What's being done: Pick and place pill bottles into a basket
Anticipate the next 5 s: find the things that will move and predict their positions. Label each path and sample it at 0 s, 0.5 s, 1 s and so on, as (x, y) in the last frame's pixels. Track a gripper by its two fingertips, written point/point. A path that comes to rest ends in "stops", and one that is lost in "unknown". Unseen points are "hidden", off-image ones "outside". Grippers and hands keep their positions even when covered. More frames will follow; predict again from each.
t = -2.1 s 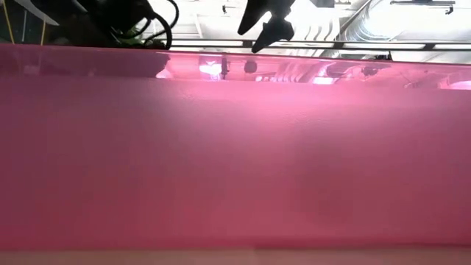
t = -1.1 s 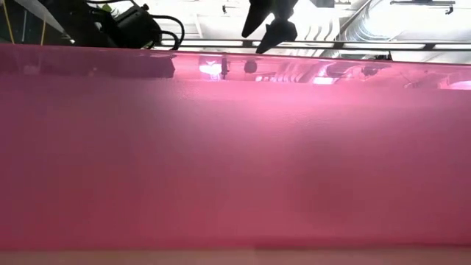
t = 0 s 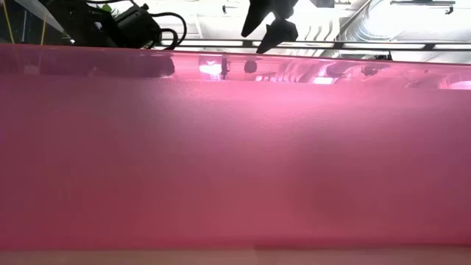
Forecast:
robot's left gripper: (178, 119)/(177, 113) (184, 129)/(183, 123) (188, 134)/(188, 129) (188, 133)/(188, 129) (188, 134)/(188, 130) (197, 112)/(197, 107) (192, 83)/(192, 73) (191, 79)/(189, 67) (196, 54)/(193, 39) (197, 12)/outside outside
robot's right gripper: (244, 37)/(257, 54) (247, 39)/(259, 56) (247, 40)/(260, 56) (248, 40)/(260, 56) (248, 40)/(260, 56) (250, 41)/(262, 57) (268, 45)/(279, 58) (305, 3)/(315, 16) outside/(348, 8) outside (388, 22)/(400, 33)

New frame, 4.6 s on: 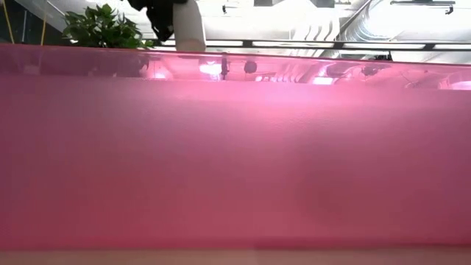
robot's left gripper: (195, 9)/outside outside (239, 6)/outside (313, 52)/(321, 15) (305, 72)/(305, 47) (318, 91)/(319, 69) (336, 83)/(340, 62) (345, 77)/(352, 56) (355, 99)/(364, 80) (362, 86)/(377, 61) (349, 47)/(356, 33)
robot's right gripper: outside (388, 31)/(399, 44) (385, 44)/(395, 58) (388, 42)/(394, 58) (389, 40)/(394, 57) (389, 40)/(394, 57) (389, 39)/(394, 57) (389, 39)/(394, 57) (389, 39)/(394, 57) (390, 38)/(394, 56) (391, 35)/(394, 55)

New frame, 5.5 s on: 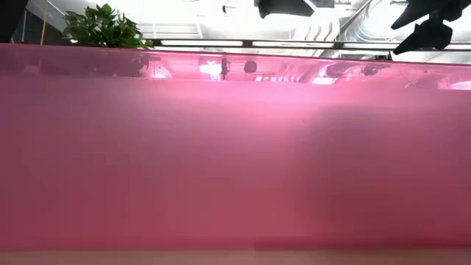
robot's left gripper: (314, 1)/outside outside outside (233, 3)/outside (220, 10)/outside (194, 7)/outside (171, 3)/outside (158, 6)/outside stops
robot's right gripper: (390, 31)/(392, 53) (381, 21)/(382, 44) (364, 22)/(369, 44) (337, 17)/(344, 38) (301, 14)/(311, 32) (265, 40)/(280, 56) (237, 53)/(253, 71) (232, 70)/(250, 85) (232, 73)/(252, 87) (226, 73)/(246, 88) (218, 102)/(239, 116)

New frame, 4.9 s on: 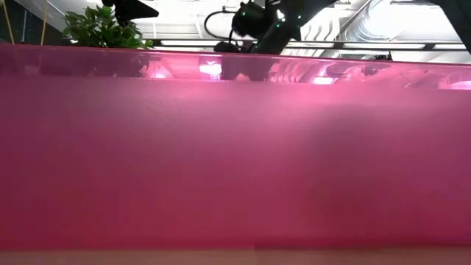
robot's right gripper: (217, 97)/(238, 112) (224, 110)/(247, 122) (222, 116)/(245, 129) (218, 125)/(243, 139) (218, 125)/(243, 139) (213, 122)/(238, 135) (207, 128)/(231, 142) (207, 130)/(231, 144) (210, 133)/(234, 146) (215, 136)/(239, 148) (219, 136)/(243, 148)

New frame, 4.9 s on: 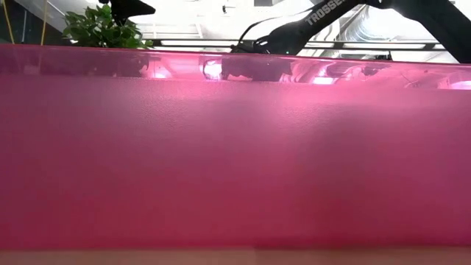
robot's right gripper: (219, 136)/(243, 148) (211, 144)/(234, 157) (213, 149)/(236, 162) (213, 151)/(235, 164) (214, 151)/(234, 163) (215, 151)/(230, 160) (212, 149)/(226, 159) (199, 138)/(217, 154) (197, 144)/(216, 159) (194, 157)/(214, 172) (198, 161)/(210, 170)

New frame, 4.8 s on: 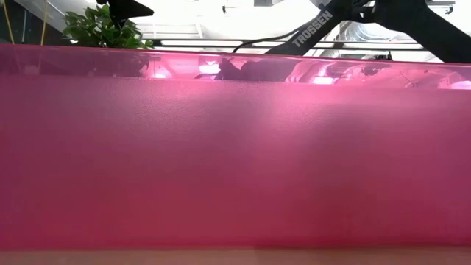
white pill bottle: hidden hidden hidden hidden (165, 48) (149, 29) (144, 22) stops
robot's left gripper: (152, 4)/outside (150, 6)/outside (150, 6)/outside (150, 7)/outside outside (136, 9)/outside (141, 12)/outside (142, 17)/outside (141, 14)/outside (145, 21)/outside (144, 19)/outside
robot's right gripper: (197, 160)/(213, 171) (198, 161)/(209, 170) (180, 120)/(189, 129) (169, 59)/(177, 68) (160, 46)/(169, 57) (141, 20)/(149, 34) (137, 13)/(145, 28) stops

